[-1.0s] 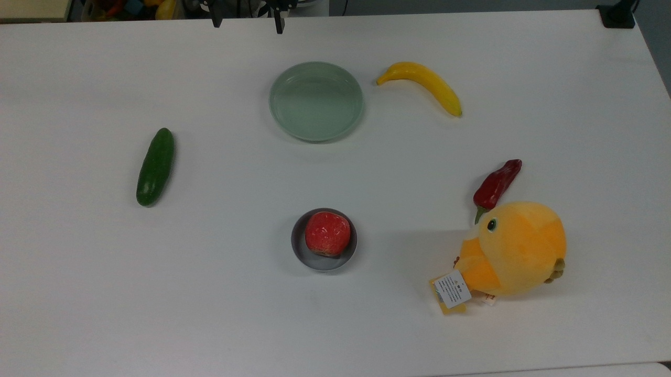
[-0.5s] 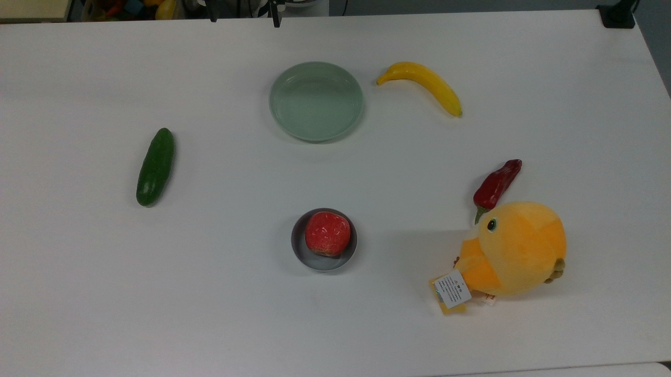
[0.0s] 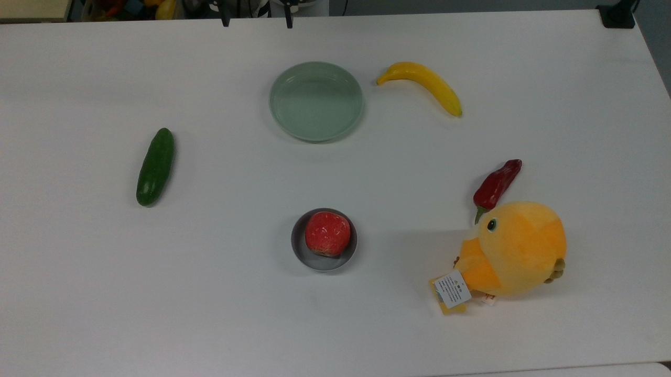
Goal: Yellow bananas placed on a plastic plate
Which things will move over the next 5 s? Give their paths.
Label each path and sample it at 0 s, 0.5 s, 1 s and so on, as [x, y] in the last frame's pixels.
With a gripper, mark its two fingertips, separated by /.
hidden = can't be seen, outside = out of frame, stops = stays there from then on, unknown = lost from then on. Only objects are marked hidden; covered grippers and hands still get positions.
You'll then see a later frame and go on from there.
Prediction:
yellow banana: [424, 83] [424, 83] [424, 83] [424, 83] [424, 83] [424, 83] [423, 83] [423, 86] [417, 86] [367, 59] [331, 62]
gripper: [230, 24]/[287, 25] [287, 34]/[344, 25] [372, 35]/[419, 17] [412, 53]/[448, 30] [424, 64]/[454, 40] [419, 83]/[447, 60] [421, 94]/[441, 77] [428, 91]/[436, 83] [423, 92]/[433, 85] [372, 67]/[385, 62] [334, 72]/[348, 69]

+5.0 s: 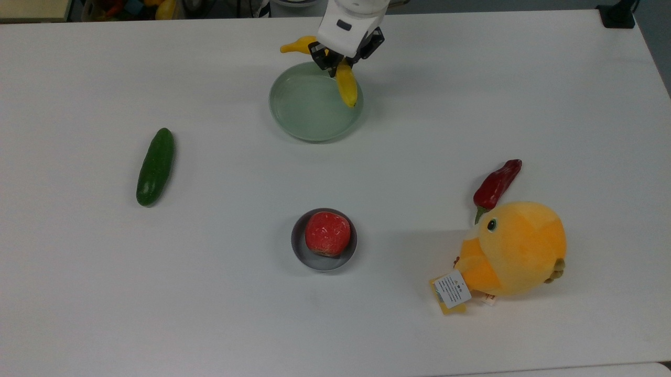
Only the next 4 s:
yellow banana: [328, 62] [319, 72] [323, 83] [328, 83] stops
gripper: [332, 72]/[346, 69] [322, 74]/[337, 71] [307, 83]/[347, 74] [290, 82]/[335, 75] [228, 49]/[282, 51] [217, 25]/[274, 27] [251, 38]/[308, 39] [253, 38]/[311, 38] [259, 37]/[317, 36]

